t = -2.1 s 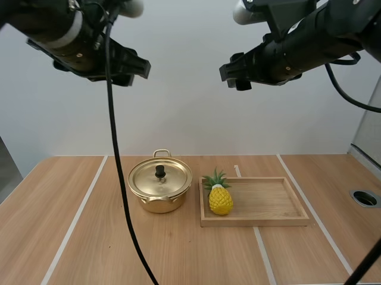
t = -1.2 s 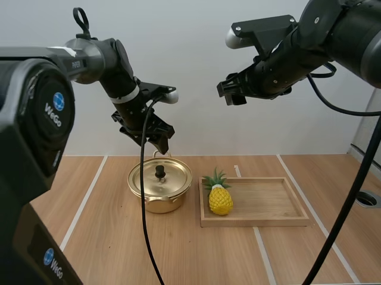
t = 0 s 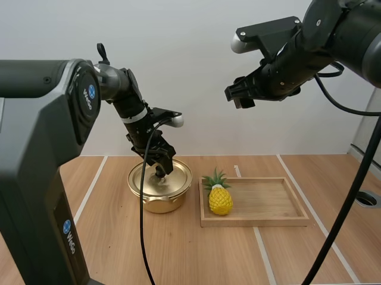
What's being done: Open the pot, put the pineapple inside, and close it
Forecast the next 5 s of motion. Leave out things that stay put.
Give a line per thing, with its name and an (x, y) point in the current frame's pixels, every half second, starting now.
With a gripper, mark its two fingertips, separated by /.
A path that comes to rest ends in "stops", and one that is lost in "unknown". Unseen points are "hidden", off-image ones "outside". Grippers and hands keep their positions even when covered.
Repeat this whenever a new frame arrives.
gold pot lid with black knob: (160, 177) (160, 177) (160, 172) (160, 168) hidden hidden hidden hidden hidden hidden hidden
robot's left gripper: (153, 162)/(170, 170) (153, 163)/(169, 171) (157, 168)/(166, 172) (158, 164)/(164, 167) (156, 79)/(164, 83) outside outside outside outside outside outside
robot's right gripper: (236, 100)/(267, 93) (236, 101)/(267, 93) (236, 101)/(267, 93) (236, 101)/(267, 93) (236, 101)/(267, 93) (236, 101)/(267, 93) (236, 101)/(267, 93) (236, 102)/(267, 94) (231, 125)/(260, 119) (216, 151)/(242, 147) (212, 190)/(235, 188)

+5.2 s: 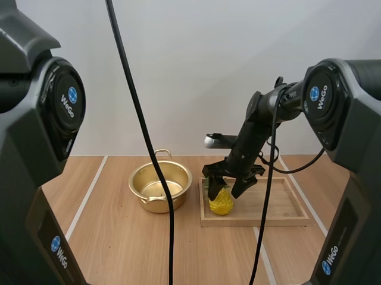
toy pineapple: (219, 194) (219, 194) (225, 194) (226, 132) (259, 60) hidden hidden hidden (160, 146) (162, 156) (165, 174)
robot's right gripper: (209, 195)/(232, 194) (207, 206)/(229, 202) (214, 207)/(234, 203) (213, 152)/(235, 146) (229, 76)/(257, 69) outside (231, 50)/(260, 45) (179, 112)/(199, 103) (169, 151)/(185, 141) (152, 184)/(166, 172) (163, 195)/(176, 183)

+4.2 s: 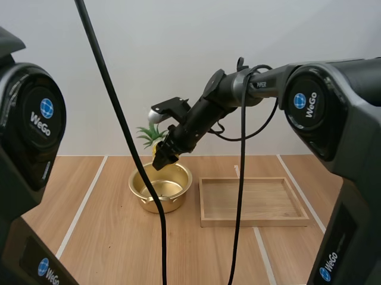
toy pineapple: (160, 146) (163, 163) (167, 180) (165, 186) stops
robot's right gripper: (157, 163)/(172, 153) (157, 192)/(170, 180) (163, 196)/(176, 184) (164, 198)/(179, 186) (163, 172)/(178, 158) (182, 79)/(206, 66) (230, 36)/(261, 24) outside outside outside outside

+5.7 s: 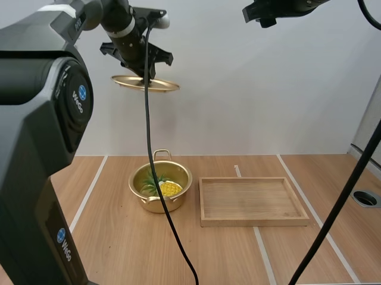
gold pot lid with black knob: (145, 83) (157, 135) (162, 167) (162, 175) stops
robot's left gripper: (142, 72)/(152, 73) (154, 132)/(162, 134) (161, 157)/(169, 159) (158, 165)/(166, 168) (156, 167)/(164, 169) (148, 171)/(167, 177) (138, 101)/(163, 109) outside outside (55, 45)/(115, 48) (88, 131)/(134, 137)
robot's right gripper: (257, 10)/outside (260, 15)/outside (263, 18)/(300, 2) (263, 19)/(300, 3) (263, 20)/(300, 4) (263, 20)/(300, 4) (262, 34)/(298, 22) (265, 12)/(305, 5) outside (276, 74)/(323, 67) (261, 154)/(300, 148)

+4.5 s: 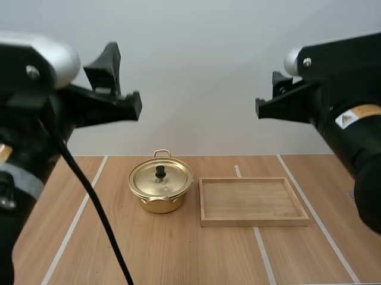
robot's left gripper: (55, 45)/(115, 48) (88, 131)/(134, 137) (98, 169)/(137, 173) (107, 195)/(144, 198) (90, 205)/(127, 200) (87, 203)/(124, 201) (107, 202)/(109, 202) stops
robot's right gripper: (276, 74)/(323, 67) (261, 154)/(300, 148) (253, 190)/(289, 185) (247, 207)/(281, 204) (245, 210)/(279, 208) (245, 210)/(279, 208) (246, 210)/(280, 208) (263, 209)/(264, 209) (263, 209)/(263, 209) (272, 210)/(272, 210) (273, 210)/(273, 210)

